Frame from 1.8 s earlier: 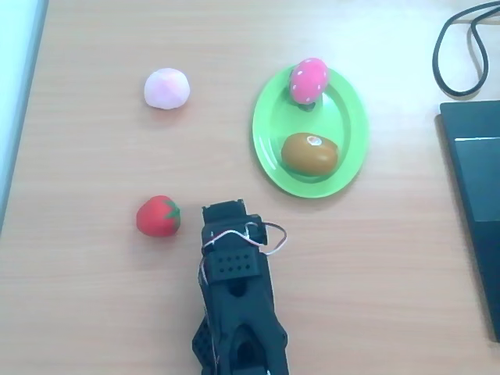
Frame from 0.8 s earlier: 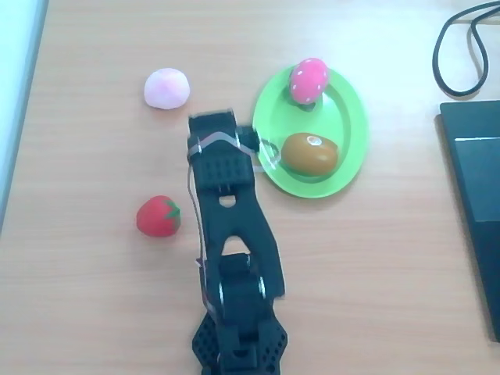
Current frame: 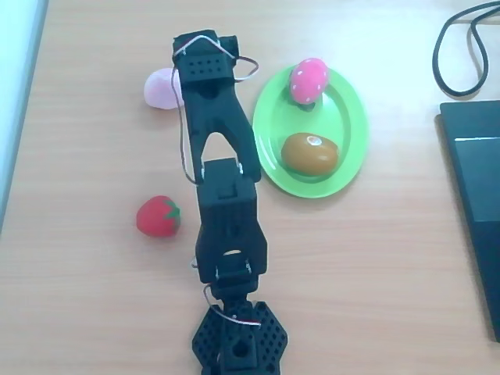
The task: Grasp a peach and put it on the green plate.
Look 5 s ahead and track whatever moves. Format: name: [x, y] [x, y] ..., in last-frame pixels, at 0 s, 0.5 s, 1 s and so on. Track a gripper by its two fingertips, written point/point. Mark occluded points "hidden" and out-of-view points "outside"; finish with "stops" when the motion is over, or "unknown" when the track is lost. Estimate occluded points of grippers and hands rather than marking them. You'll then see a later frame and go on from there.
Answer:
pale pink peach: [166, 89] [166, 89] [166, 89] [166, 89] [166, 89] [166, 89] [167, 90] [168, 90] [166, 76] [186, 68] [241, 80]
black robot gripper: [198, 93]/[212, 93] [172, 78]/[196, 95] [162, 70]/[189, 98] [161, 72]/[187, 102] [161, 72]/[186, 103] [160, 72]/[185, 103] [161, 74]/[183, 104] [162, 75]/[181, 103] [160, 61]/[179, 89] [181, 54]/[200, 82] [236, 65]/[253, 95]

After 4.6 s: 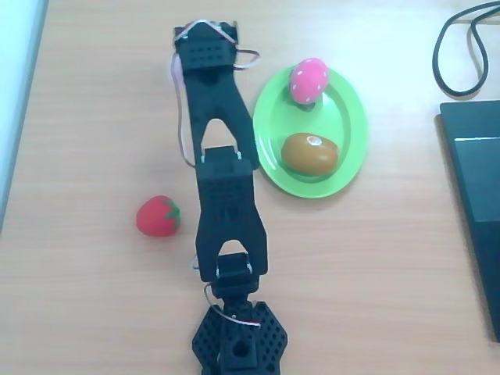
pale pink peach: [194, 69] [252, 83] [286, 99] [294, 112] [296, 118] [298, 122] stops
black robot gripper: [188, 54]/[208, 83] [248, 67]/[264, 98] [282, 83]/[296, 116] [291, 96]/[303, 129] [293, 102]/[307, 134] [294, 105]/[309, 138] [278, 98]/[310, 138] [268, 87]/[311, 129] [254, 74]/[293, 109] [224, 74]/[243, 87] [200, 101]/[213, 101]

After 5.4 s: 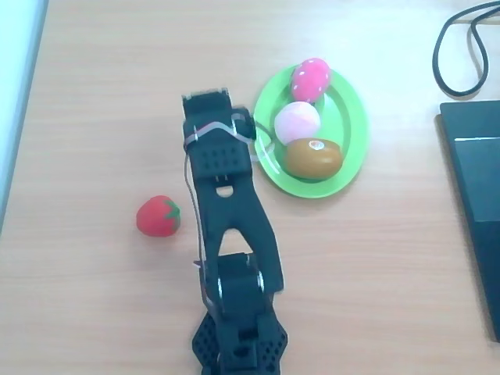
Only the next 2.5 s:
black robot gripper: [204, 128]/[216, 127] [223, 192]/[234, 191] [226, 214]/[237, 213] [228, 228]/[239, 228] [227, 232]/[238, 232] [227, 233]/[237, 232]

